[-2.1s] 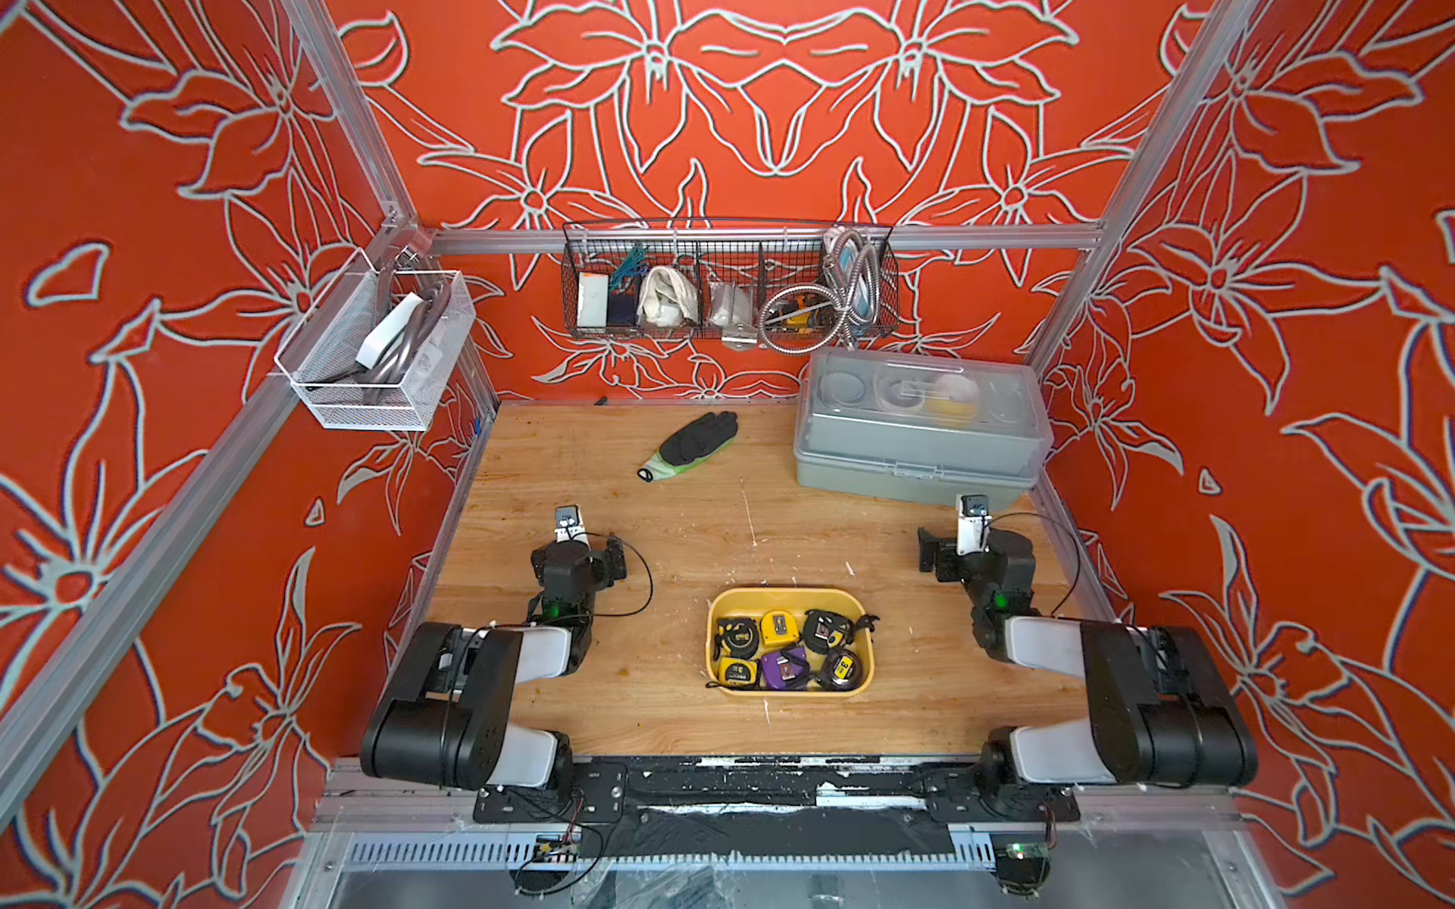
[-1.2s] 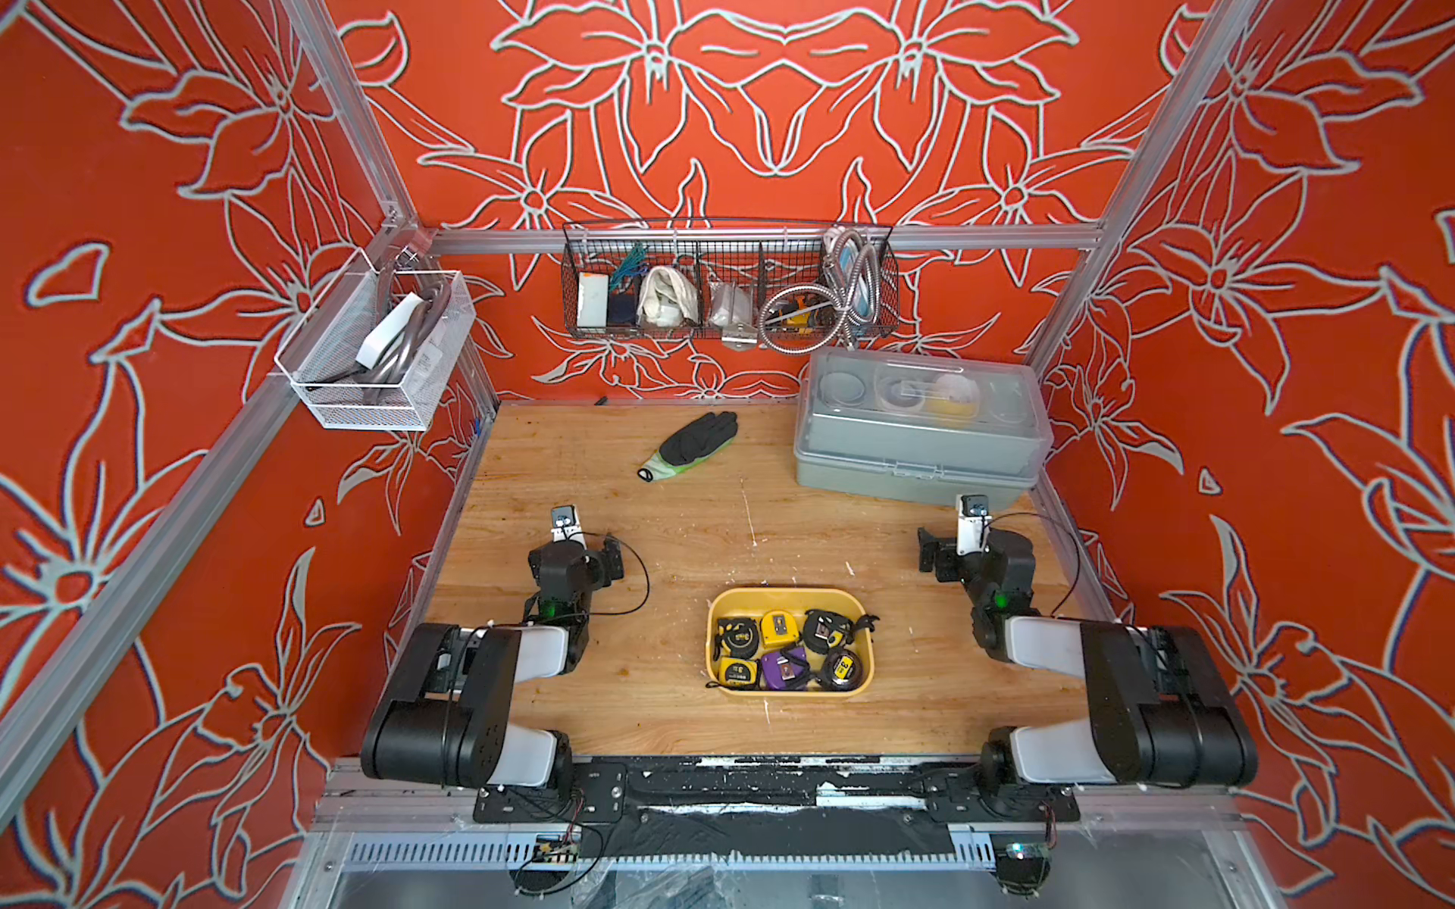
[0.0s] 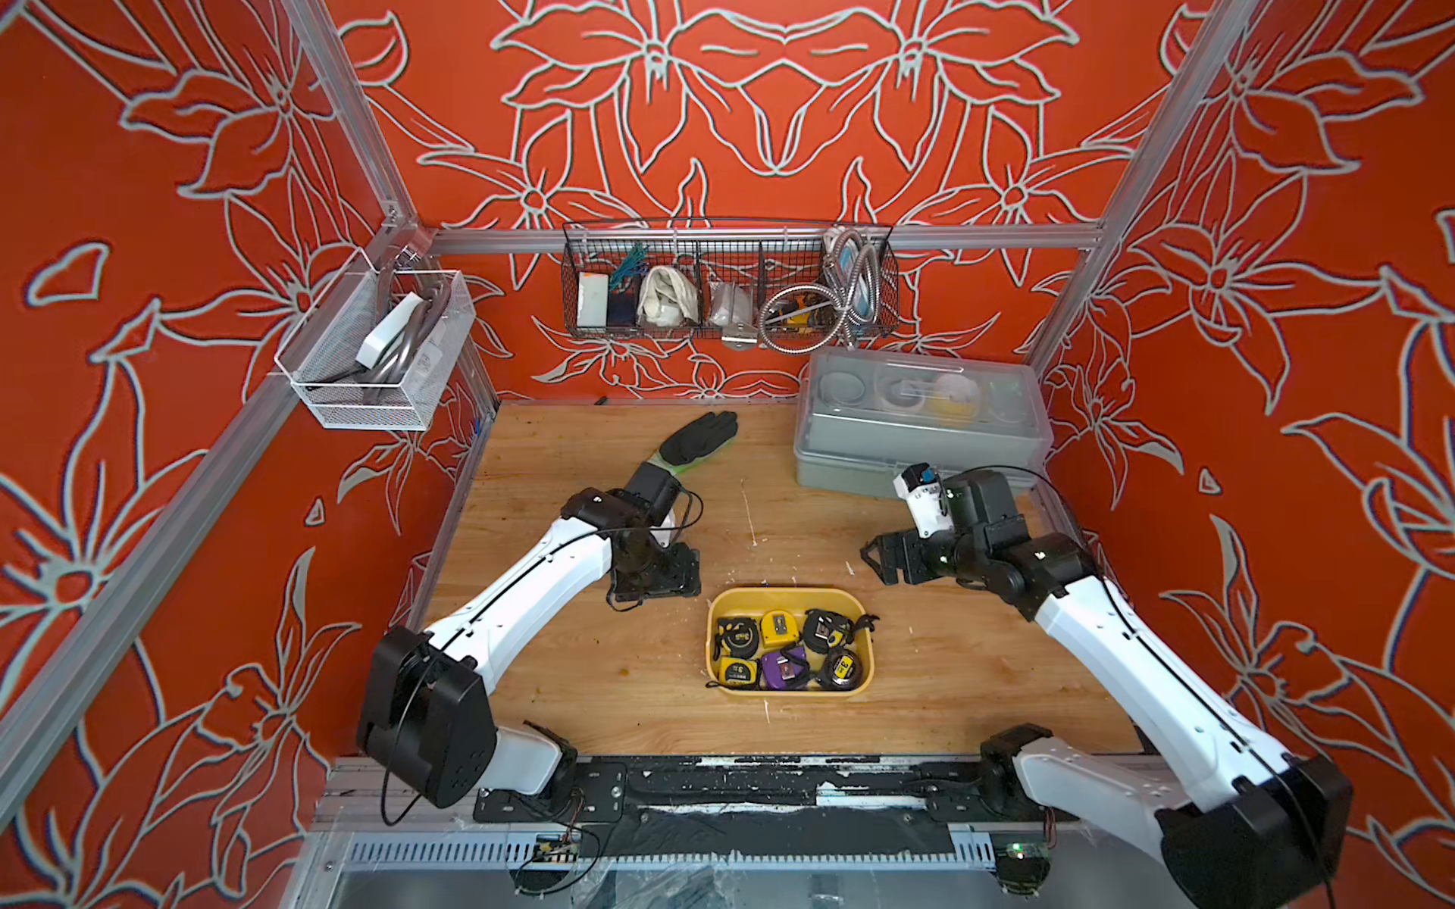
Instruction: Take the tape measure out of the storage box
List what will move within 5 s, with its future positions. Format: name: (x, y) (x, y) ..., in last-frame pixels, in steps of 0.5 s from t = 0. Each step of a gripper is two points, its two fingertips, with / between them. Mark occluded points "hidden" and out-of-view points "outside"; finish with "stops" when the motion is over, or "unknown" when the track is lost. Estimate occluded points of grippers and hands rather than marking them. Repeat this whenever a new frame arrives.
yellow storage box: (789, 641) (789, 641) (766, 604) (755, 588) (753, 586) (753, 586) (749, 587) (742, 591) (739, 597) (744, 602) (748, 604)
black round tape measure: (739, 636) (739, 636) (719, 610) (710, 599) (707, 598) (707, 598) (702, 599) (693, 603) (688, 606) (703, 608) (727, 602)
yellow tape measure: (780, 627) (780, 627) (752, 593) (739, 579) stops
large black tape measure: (825, 629) (825, 629) (793, 582) (777, 562) (773, 559) (773, 559) (770, 561) (767, 567) (768, 576) (774, 584) (778, 586)
black and yellow tape measure: (841, 668) (841, 668) (817, 611) (805, 586) (803, 582) (803, 582) (800, 584) (794, 593) (790, 604) (796, 613) (800, 616)
purple tape measure: (784, 668) (784, 668) (770, 626) (762, 608) (759, 607) (759, 607) (755, 609) (746, 614) (740, 621) stops
small yellow and black tape measure: (739, 673) (739, 673) (729, 643) (724, 631) (723, 629) (723, 629) (718, 631) (709, 635) stops
robot's left gripper: (653, 595)/(699, 591) (689, 619)/(721, 617) (700, 608)/(706, 607) (672, 576)/(699, 573) (691, 551)/(741, 556) (695, 585)/(745, 583) (684, 601)/(736, 597) (670, 603)/(712, 608) (672, 607)/(709, 616) (689, 608)/(722, 618) (714, 598)/(745, 608)
robot's right gripper: (865, 553)/(914, 541) (856, 575)/(901, 563) (857, 583)/(901, 573) (854, 583)/(897, 573) stops

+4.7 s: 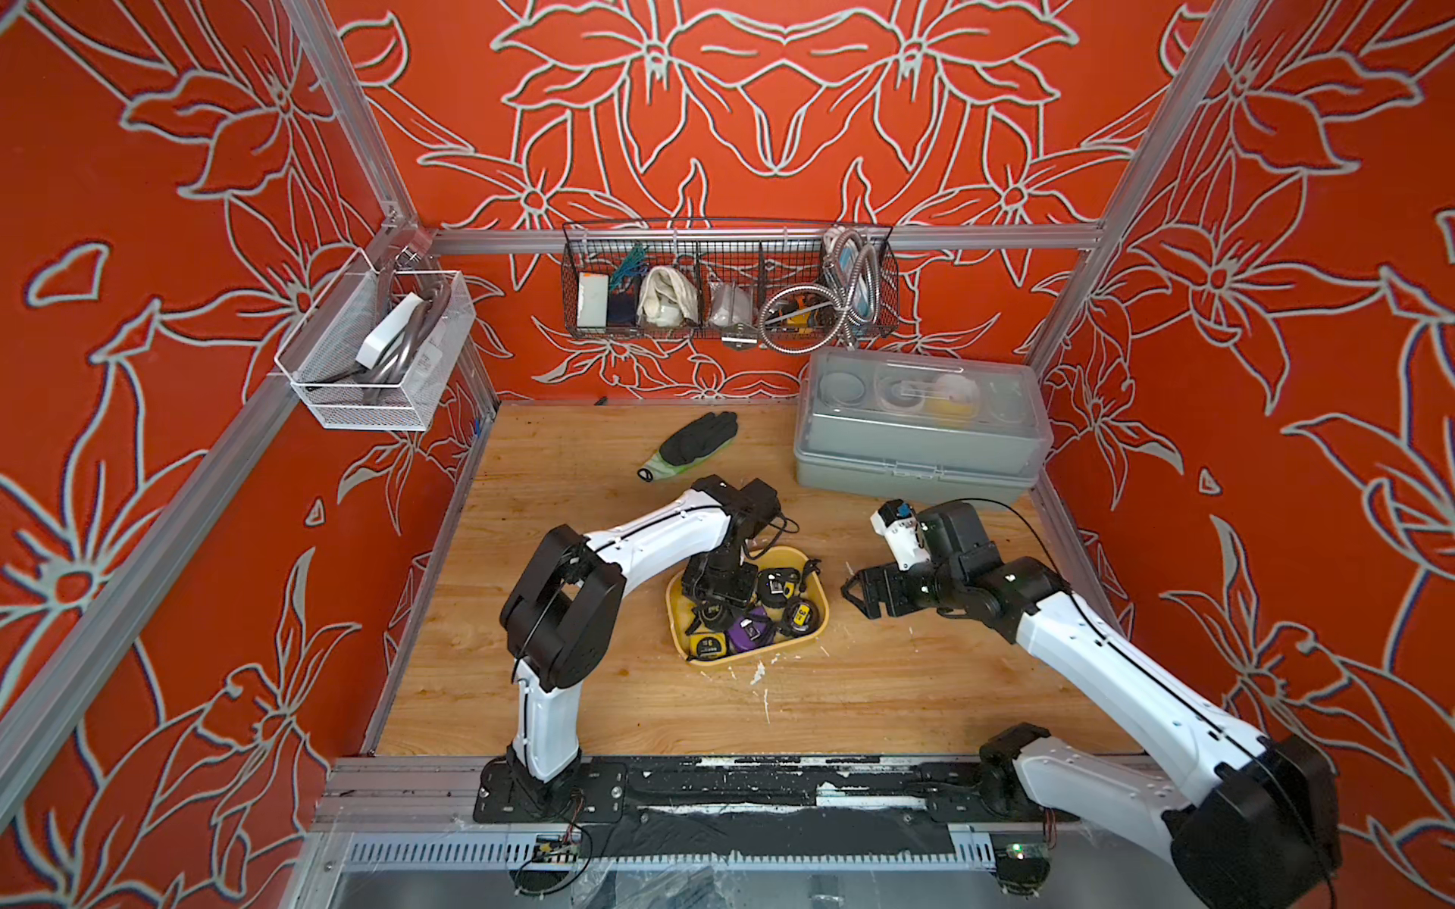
black round tape measure: (714, 609) (735, 598) (754, 588) (762, 586) (768, 587) (771, 589) (771, 589) (771, 591) (772, 583) (776, 574) (778, 565)
robot's left gripper: (704, 604)/(736, 614) (721, 592)/(752, 601) (748, 598)/(780, 600) (754, 597)/(786, 593) (758, 596)/(778, 593) (740, 597)/(791, 596) (763, 616)/(820, 625) (773, 620)/(814, 627) (768, 607)/(806, 613) (770, 581)/(807, 572) (779, 578)/(815, 565)
robot's right gripper: (845, 590)/(890, 579) (834, 590)/(874, 575) (808, 624)/(832, 598) (765, 608)/(785, 587) (758, 601)/(777, 583) (815, 589)/(856, 567) (869, 578)/(920, 576) (871, 580)/(920, 580) (854, 607)/(890, 602) (820, 605)/(842, 589) (789, 580)/(806, 566)

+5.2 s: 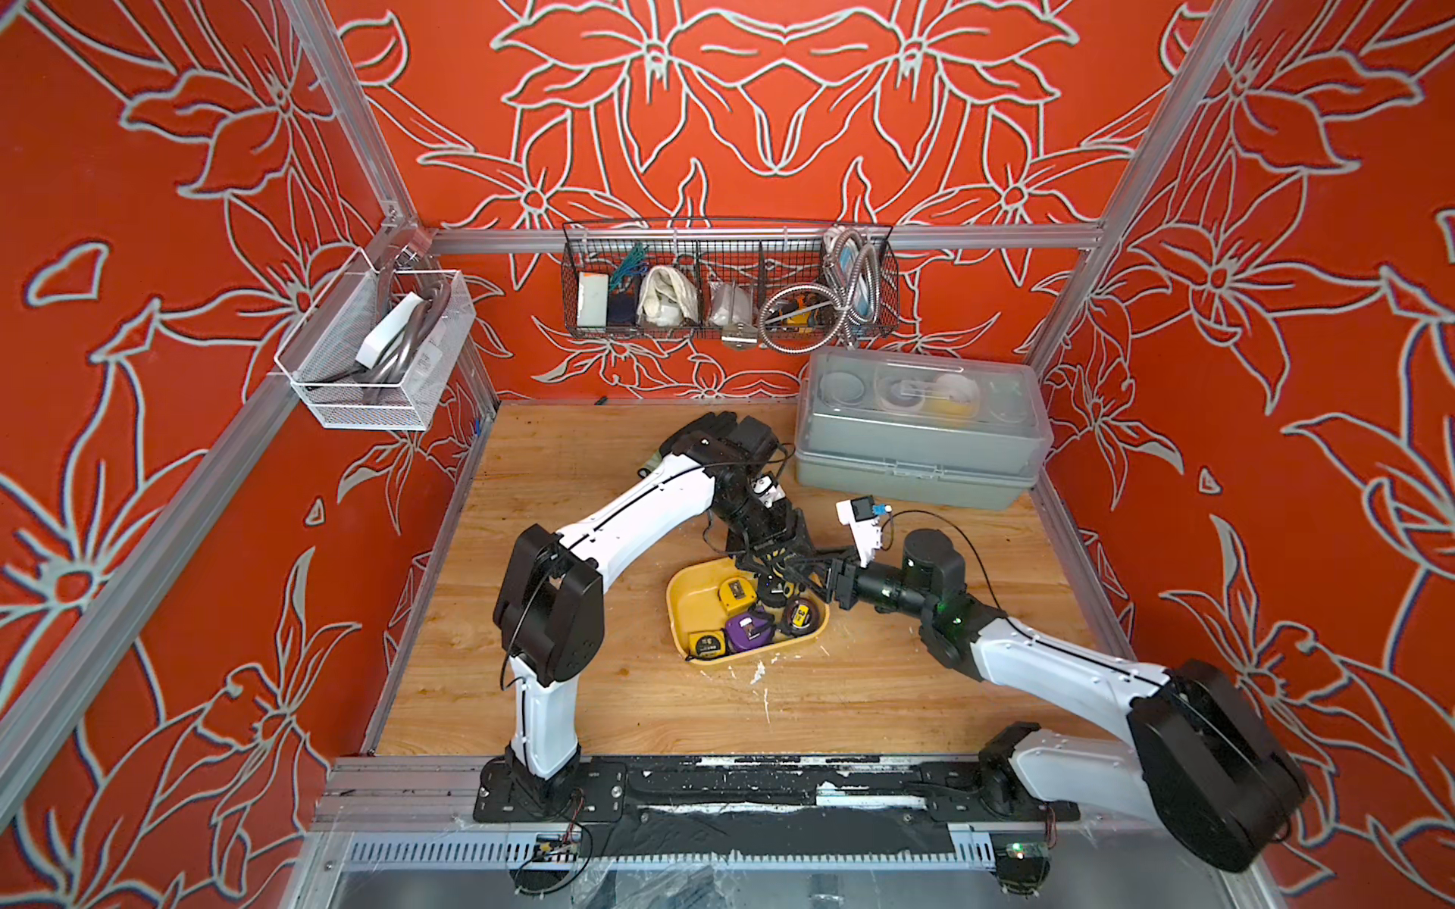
black round tape measure: (778, 561) (778, 559) (882, 530) (895, 557) (902, 567) stops
yellow tape measure: (734, 593) (734, 593) (734, 593) (734, 593) (733, 591) (718, 591) (712, 591) (709, 586) (716, 559) stops
robot's left gripper: (780, 573)/(815, 560) (767, 566)/(816, 548) (714, 549)/(771, 549) (701, 589)/(757, 590) (700, 601)/(756, 599) (693, 604)/(736, 602) (692, 600)/(735, 597) (696, 599)/(729, 598) (712, 575)/(746, 570) (717, 573)/(752, 562) (721, 567)/(753, 552)
robot's right gripper: (787, 565)/(799, 559) (784, 560)/(793, 557) (901, 528)/(911, 534) (899, 564)/(909, 574) (899, 552)/(933, 576) (906, 541)/(942, 561) (902, 545)/(938, 563) (866, 564)/(896, 570) (802, 605)/(826, 585) (746, 579)/(770, 559) (723, 559)/(734, 550)

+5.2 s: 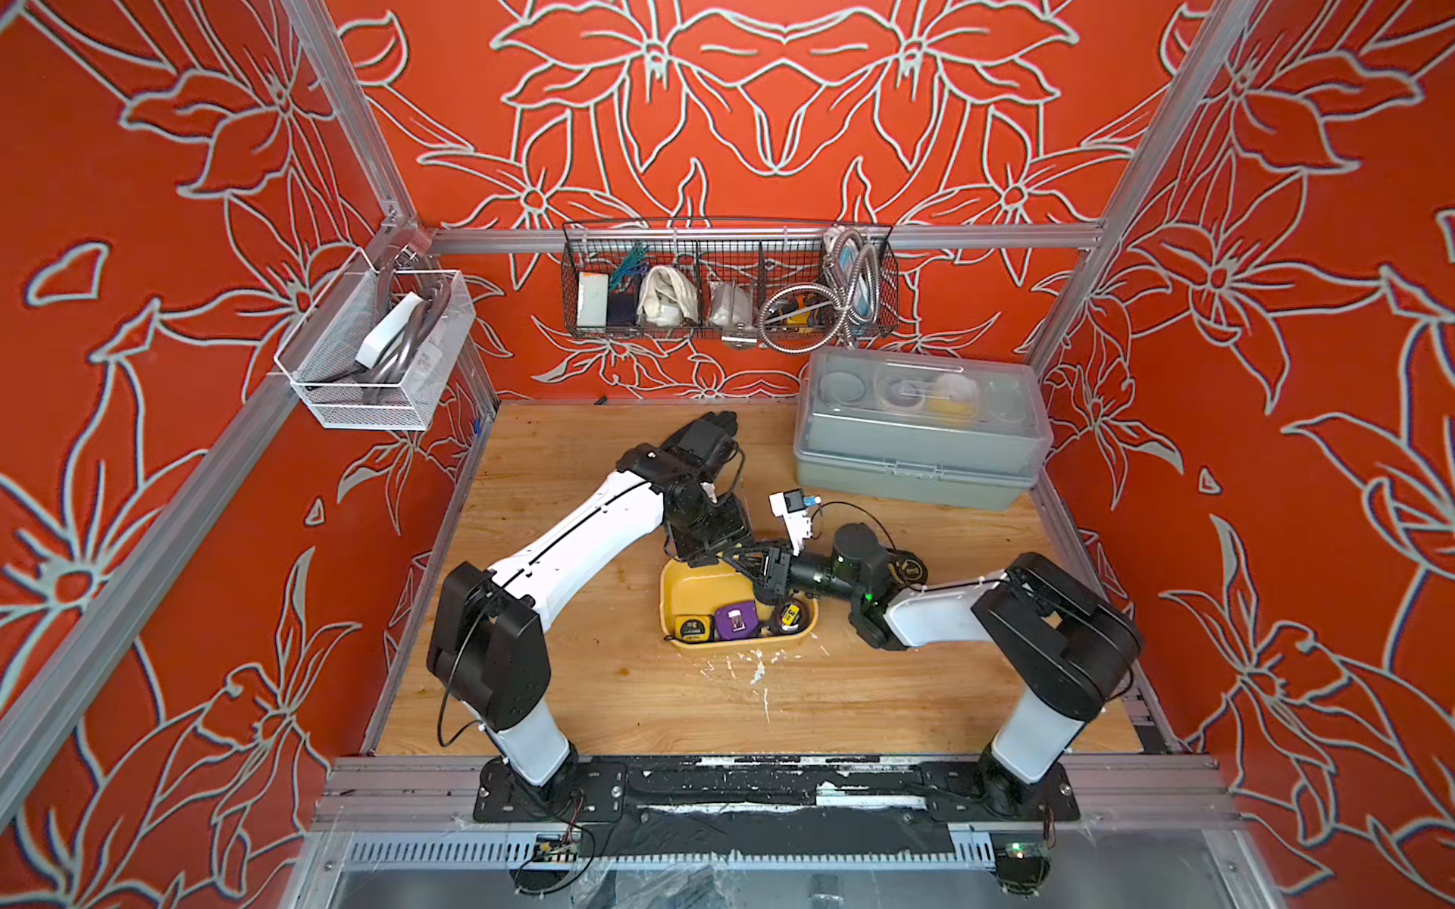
yellow tape measure: (721, 552) (722, 551) (815, 520) (869, 579) (875, 616) stops
large black tape measure: (775, 584) (775, 584) (775, 584) (775, 584) (775, 584) (774, 583) (765, 575) (753, 555) (749, 544) (753, 542) (773, 538)
black and yellow tape measure: (789, 616) (789, 616) (789, 616) (789, 616) (789, 616) (789, 616) (785, 609) (766, 589) (755, 579) stops
robot's left gripper: (722, 561)/(754, 545) (715, 563)/(759, 544) (692, 520)/(752, 511) (721, 567)/(777, 577) (744, 577)/(799, 589) (748, 585)/(794, 597) (749, 588)/(782, 596) (742, 555)/(778, 553) (748, 567)/(783, 557) (749, 559)/(782, 544) (741, 553)/(789, 532)
robot's right gripper: (726, 554)/(730, 551) (726, 555)/(730, 552) (802, 530)/(807, 531) (869, 607)/(877, 612) (867, 633)/(875, 639) (869, 596)/(904, 613) (865, 603)/(900, 617) (825, 604)/(852, 590) (778, 576)/(804, 563) (751, 552)/(771, 545) (748, 544)/(756, 542)

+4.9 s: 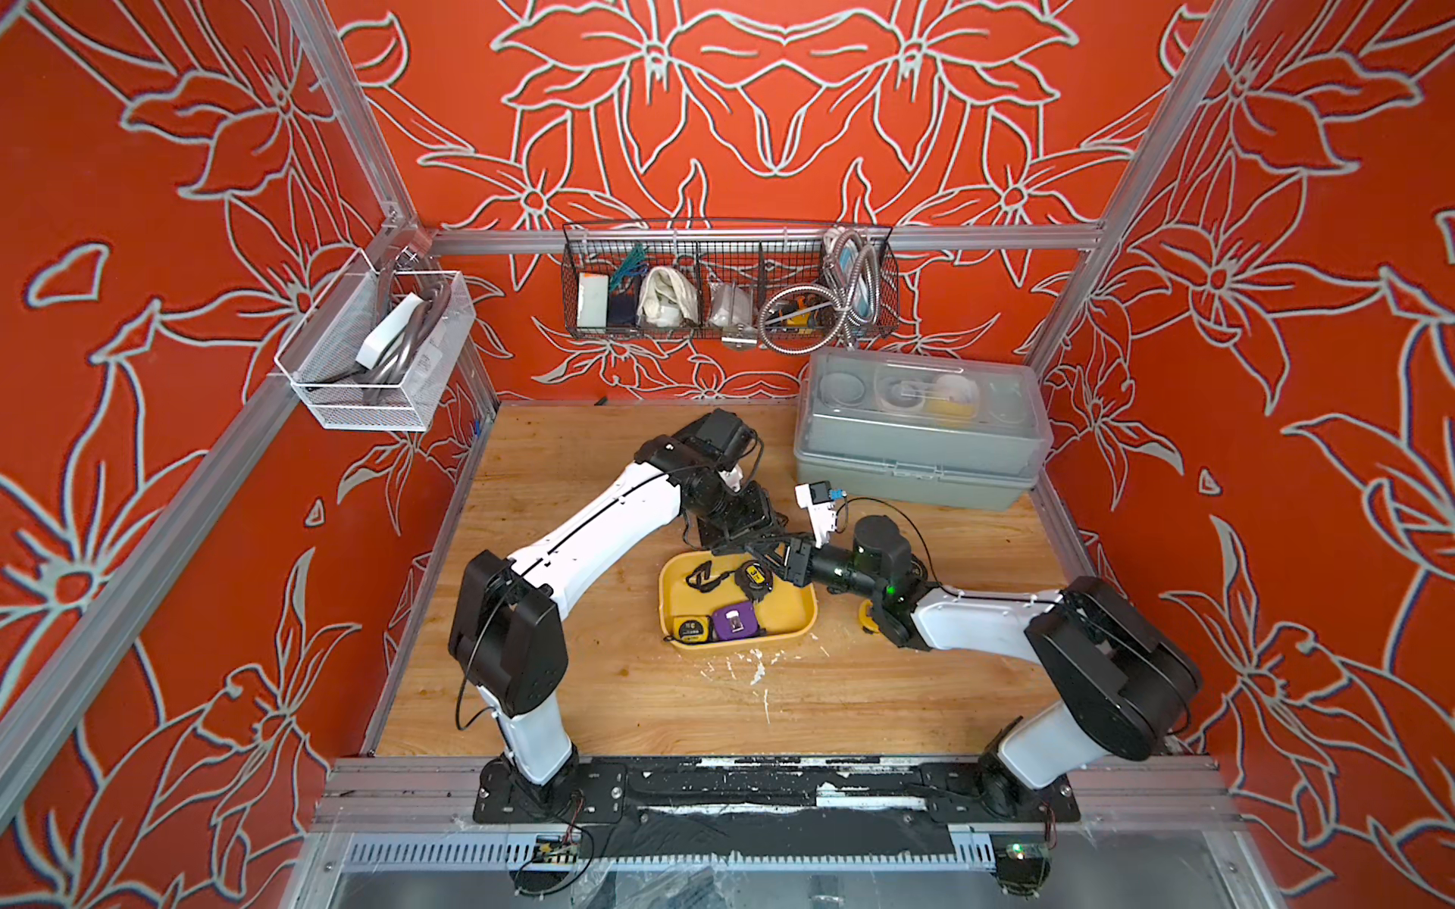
large black tape measure: (757, 541) (818, 532) (846, 557) stops
robot's left gripper: (749, 549)/(782, 533) (714, 512)/(775, 503) (705, 562)/(762, 570) (717, 578)/(771, 592) (733, 578)/(786, 592) (736, 586)/(780, 599) (734, 582)/(781, 596) (738, 581)/(773, 589) (734, 577)/(769, 590) (744, 572)/(777, 589) (755, 579)/(787, 599)
robot's right gripper: (749, 543)/(756, 541) (805, 543)/(813, 544) (832, 563)/(841, 570) (825, 550)/(856, 569) (839, 541)/(876, 553) (843, 547)/(881, 557) (846, 562)/(884, 572) (841, 564)/(876, 573) (823, 561)/(845, 576) (789, 559)/(803, 573) (767, 569)/(776, 580)

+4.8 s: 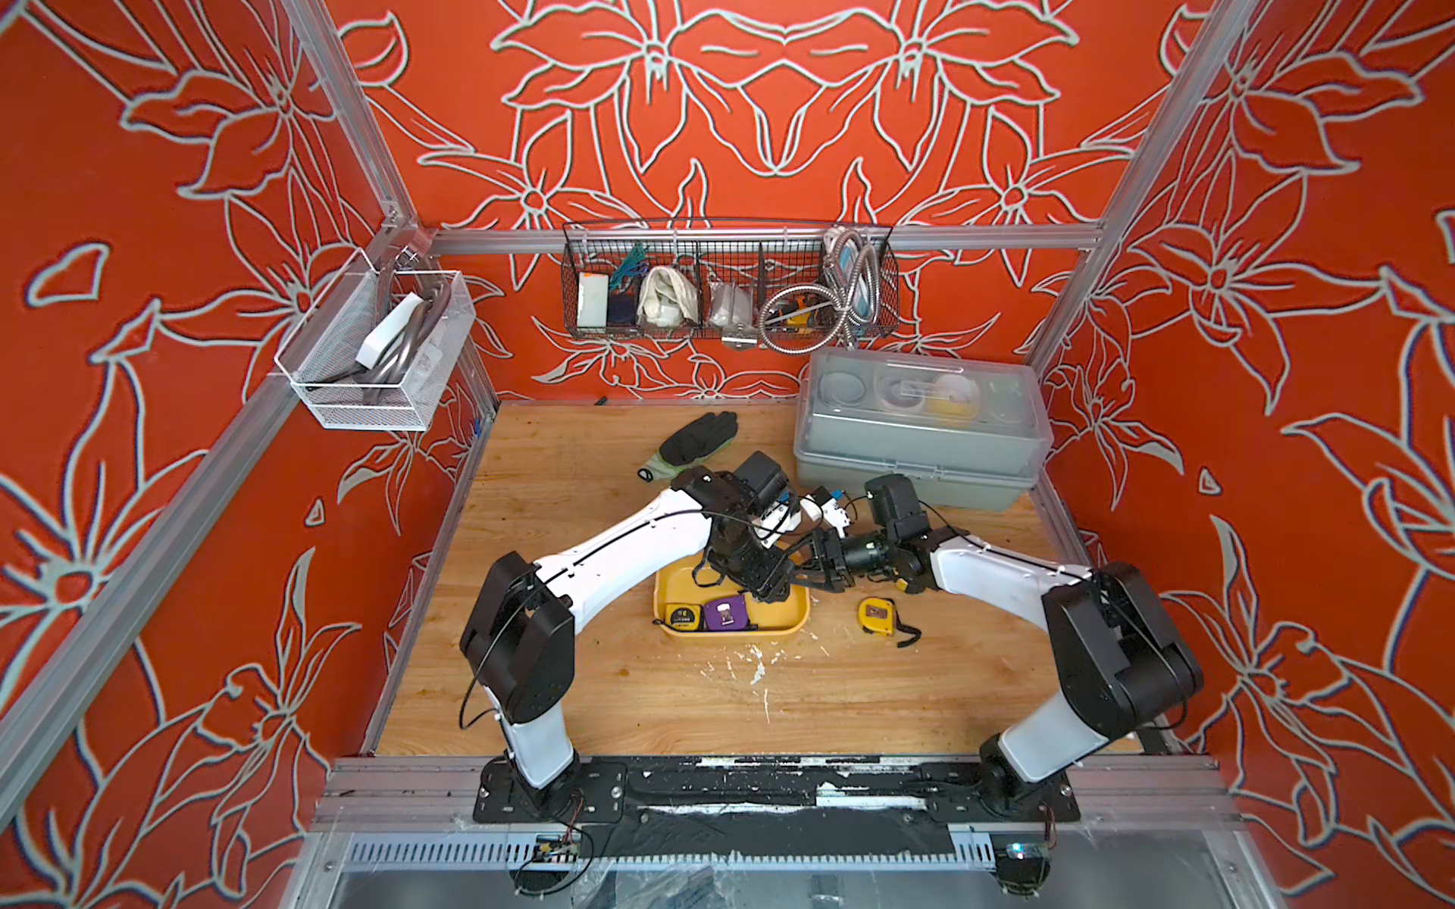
yellow tape measure: (875, 614) (875, 614) (875, 614) (875, 614) (881, 614) (897, 617) (910, 628) stops
black and yellow tape measure: (768, 575) (773, 573) (784, 554) (841, 579) (846, 601) (864, 601) stops
purple tape measure: (725, 614) (725, 614) (725, 614) (725, 614) (725, 614) (725, 614) (725, 614) (725, 610) (725, 604) (744, 587) (753, 576)
robot's left gripper: (753, 577)/(785, 597) (752, 573)/(785, 593) (742, 549)/(795, 570) (690, 585)/(746, 598) (690, 602)/(745, 615) (696, 607)/(750, 620) (698, 610)/(750, 623) (702, 615)/(747, 627) (705, 608)/(744, 618) (725, 579)/(762, 599) (731, 565)/(766, 588)
robot's right gripper: (774, 566)/(786, 580) (764, 564)/(769, 572) (773, 551)/(777, 560) (844, 557)/(851, 567) (841, 598)/(851, 607) (858, 591)/(871, 598) (860, 585)/(880, 598) (865, 557)/(901, 572) (864, 553)/(893, 566) (833, 539)/(848, 553) (788, 559)/(802, 575)

